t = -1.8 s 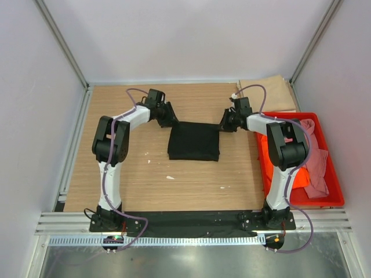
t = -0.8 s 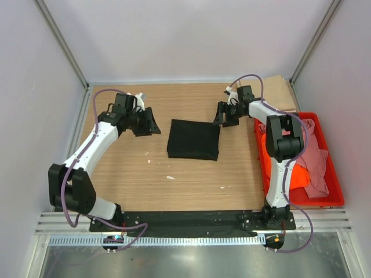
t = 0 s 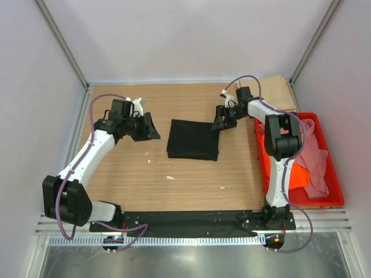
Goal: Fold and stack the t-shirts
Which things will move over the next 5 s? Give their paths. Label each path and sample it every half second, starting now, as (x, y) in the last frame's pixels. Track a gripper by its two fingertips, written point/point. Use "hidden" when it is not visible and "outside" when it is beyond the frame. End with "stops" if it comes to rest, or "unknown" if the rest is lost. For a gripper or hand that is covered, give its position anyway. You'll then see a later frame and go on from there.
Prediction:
folded black t-shirt: (194, 140) (197, 137) (205, 131) (222, 115) (233, 103) (239, 98) (246, 93) (253, 89) (256, 88) (259, 89) (262, 91)
robot's right gripper: (212, 130)/(219, 130) (215, 133)/(215, 133) (225, 117)/(225, 117) (238, 97)/(238, 97) (246, 84)/(246, 84) (254, 84)/(254, 84) (259, 77)/(259, 77) (264, 71)/(264, 71) (268, 68)/(268, 68) (269, 70)/(269, 70) (275, 71)/(275, 71)

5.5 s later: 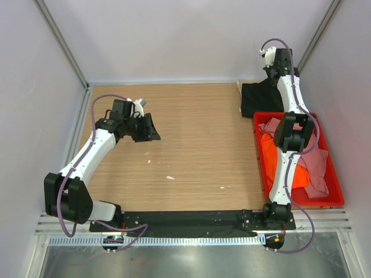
robot's right gripper: (276, 80)/(276, 79) (284, 76)/(285, 76) (287, 71)/(288, 71) (286, 76)/(293, 74) (268, 71)/(273, 72) (240, 82)/(246, 81) (243, 82)/(248, 80) (243, 82)/(248, 80) (243, 83)/(247, 81) (243, 85)/(243, 85) (242, 83)/(243, 83)

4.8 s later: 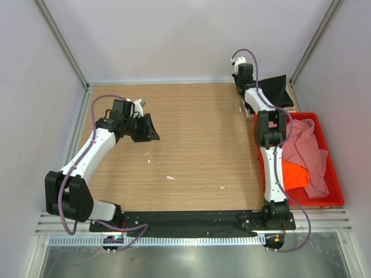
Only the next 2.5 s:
robot's left gripper: (152, 139)/(159, 138) (152, 139)/(159, 138) (148, 109)/(162, 108) (146, 124)/(161, 122) (143, 128)/(157, 129) (143, 128)/(157, 128)
robot's right gripper: (243, 83)/(243, 83) (238, 83)/(251, 80) (259, 57)/(283, 62) (252, 121)/(273, 129) (250, 120)/(268, 129) (249, 120)/(267, 128)

